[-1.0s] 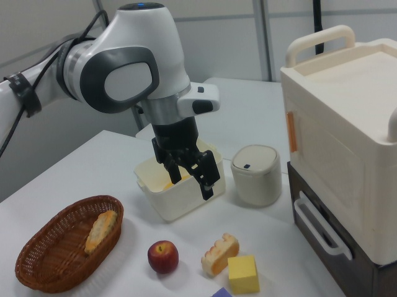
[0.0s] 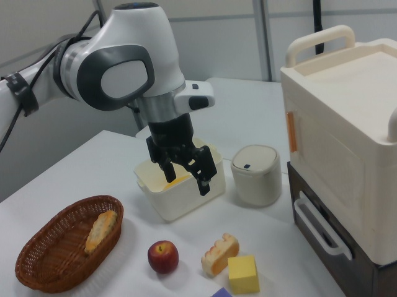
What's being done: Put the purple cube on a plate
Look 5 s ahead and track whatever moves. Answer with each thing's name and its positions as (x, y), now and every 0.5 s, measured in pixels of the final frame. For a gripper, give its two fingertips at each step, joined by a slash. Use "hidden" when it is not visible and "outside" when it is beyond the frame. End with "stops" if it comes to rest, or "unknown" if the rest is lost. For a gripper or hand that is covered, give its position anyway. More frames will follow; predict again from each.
gripper: (205, 193)/(174, 182) (201, 191)/(170, 181) (193, 191)/(163, 183) (194, 195)/(162, 187) (205, 228)/(172, 220) (235, 287)/(201, 270) outside/(201, 289) outside/(210, 295) outside outside outside

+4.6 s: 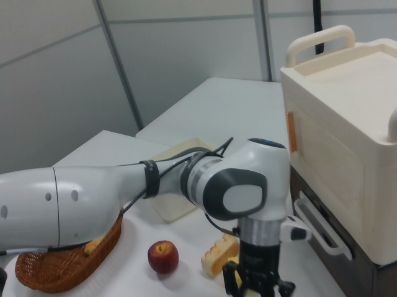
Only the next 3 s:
gripper: outside outside outside outside/(235, 294) (219, 225)/(182, 223) (194, 203)/(163, 192) (201, 194)/(174, 181)

